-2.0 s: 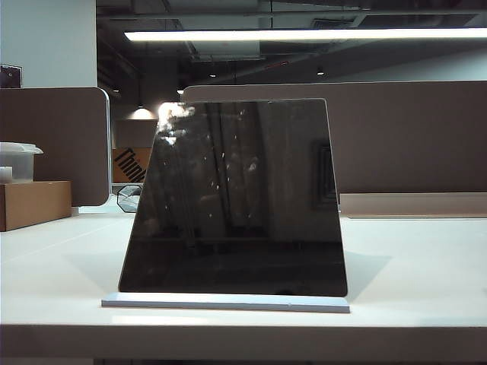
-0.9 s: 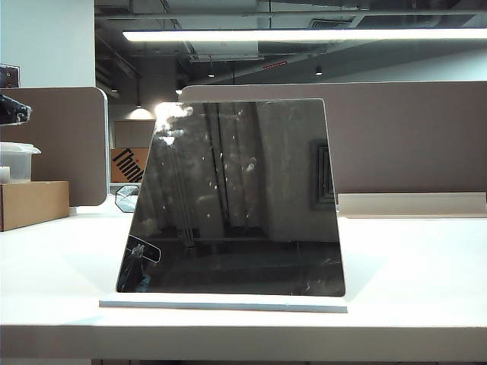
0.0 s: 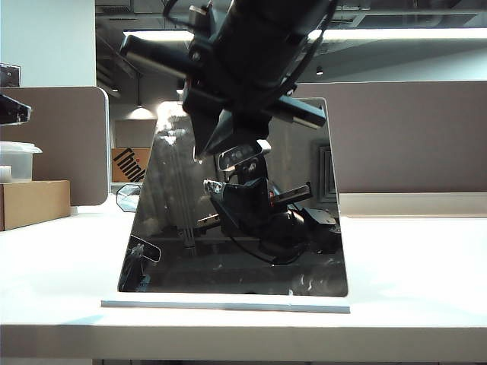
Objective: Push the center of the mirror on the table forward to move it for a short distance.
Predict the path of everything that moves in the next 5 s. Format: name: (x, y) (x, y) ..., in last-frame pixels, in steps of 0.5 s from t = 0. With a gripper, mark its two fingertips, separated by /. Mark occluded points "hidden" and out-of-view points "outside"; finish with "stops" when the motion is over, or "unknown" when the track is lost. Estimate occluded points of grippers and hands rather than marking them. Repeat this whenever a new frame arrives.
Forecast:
rectangular mirror on stand: (234, 205) (234, 205) (235, 204) (236, 202) (245, 198) (250, 193) (254, 188) (264, 185) (272, 184) stops
right gripper: (196, 159)/(201, 160) (224, 175)/(230, 176) (242, 180)/(247, 182) (239, 191)/(245, 193) (246, 200)/(251, 202) (251, 207)/(257, 208) (255, 201)/(260, 203) (265, 200)/(270, 201) (274, 194)/(279, 195) (275, 191)/(279, 192) (280, 191)/(284, 192)

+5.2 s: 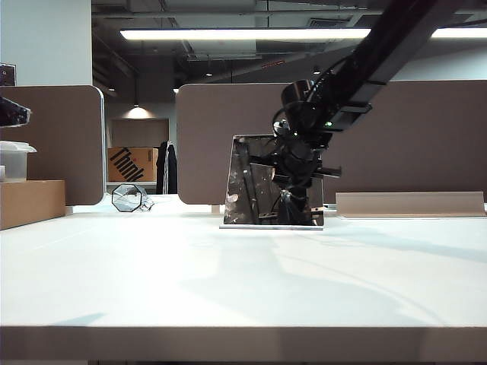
left gripper: (29, 112)/(30, 117) (15, 116)/(16, 120) outside outside outside outside outside outside outside outside outside
right gripper: (282, 191)/(286, 192) (266, 112)/(271, 113) outside outside outside outside outside outside outside outside outside

